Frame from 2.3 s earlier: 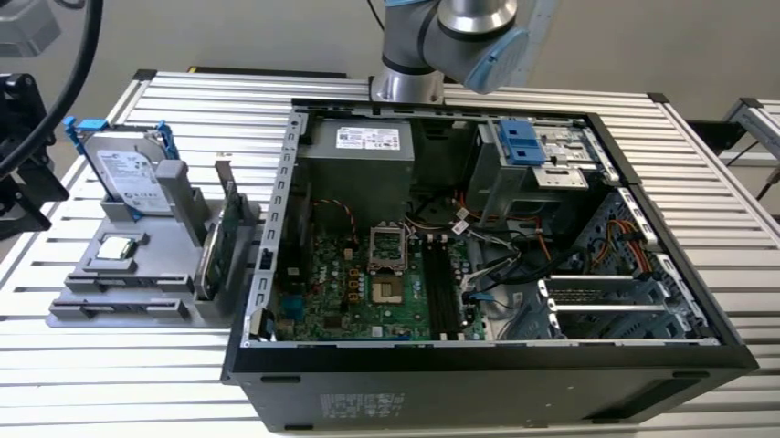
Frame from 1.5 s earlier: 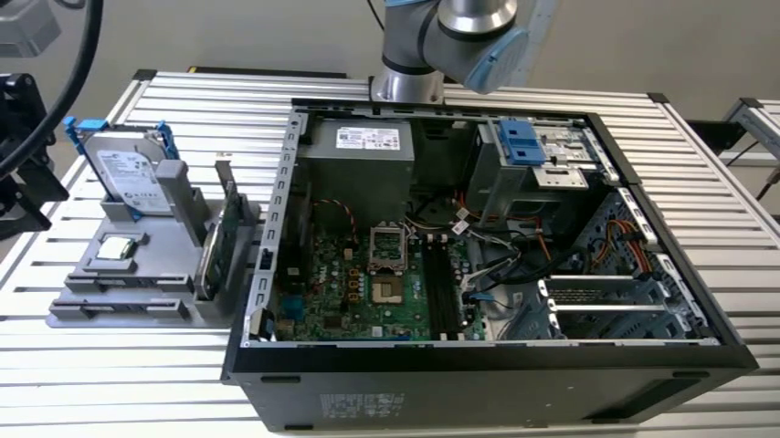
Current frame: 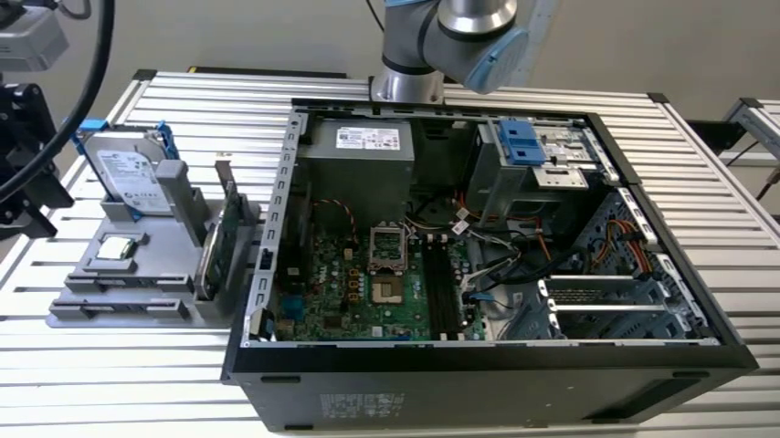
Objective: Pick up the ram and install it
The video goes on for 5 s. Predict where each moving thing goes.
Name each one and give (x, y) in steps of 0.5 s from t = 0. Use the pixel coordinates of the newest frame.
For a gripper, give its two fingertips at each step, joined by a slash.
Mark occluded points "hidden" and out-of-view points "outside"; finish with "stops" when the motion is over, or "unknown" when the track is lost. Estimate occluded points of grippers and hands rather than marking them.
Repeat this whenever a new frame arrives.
gripper: (21, 256)/(64, 182) (24, 258)/(66, 185) (27, 261)/(68, 188) (30, 263)/(70, 190) (32, 265)/(72, 193) (34, 268)/(74, 195) (36, 269)/(75, 197) (39, 272)/(77, 200) (41, 274)/(79, 202) stops

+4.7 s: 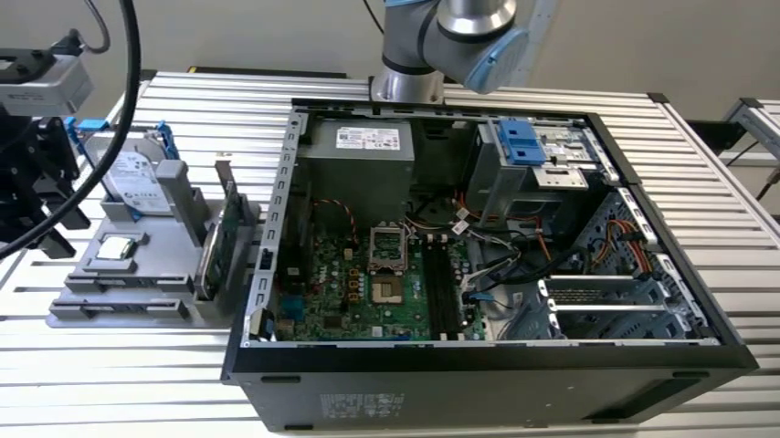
gripper: (44, 276)/(82, 205) (47, 279)/(83, 207) (49, 280)/(85, 209) (51, 282)/(87, 211) (53, 284)/(89, 214) (55, 286)/(90, 216) (57, 288)/(92, 218) (59, 290)/(93, 220) (61, 292)/(95, 222) stops

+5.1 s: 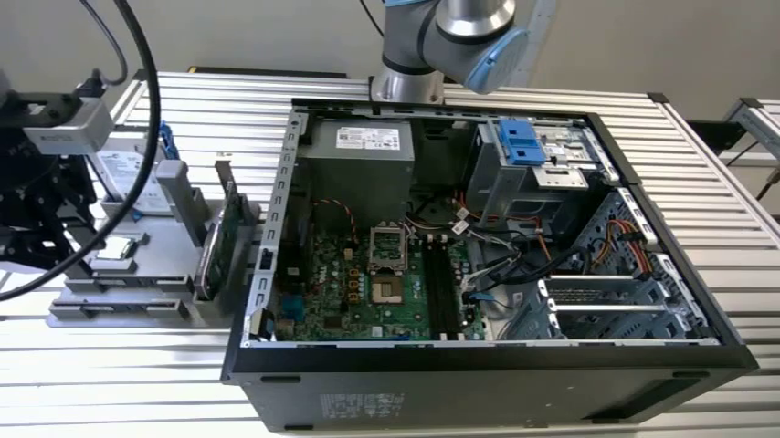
gripper: (65, 296)/(98, 227) (67, 298)/(99, 228) (68, 299)/(100, 230) (69, 301)/(101, 232) (71, 302)/(102, 234) (73, 304)/(104, 236) (75, 307)/(106, 238) (78, 309)/(108, 241) stops

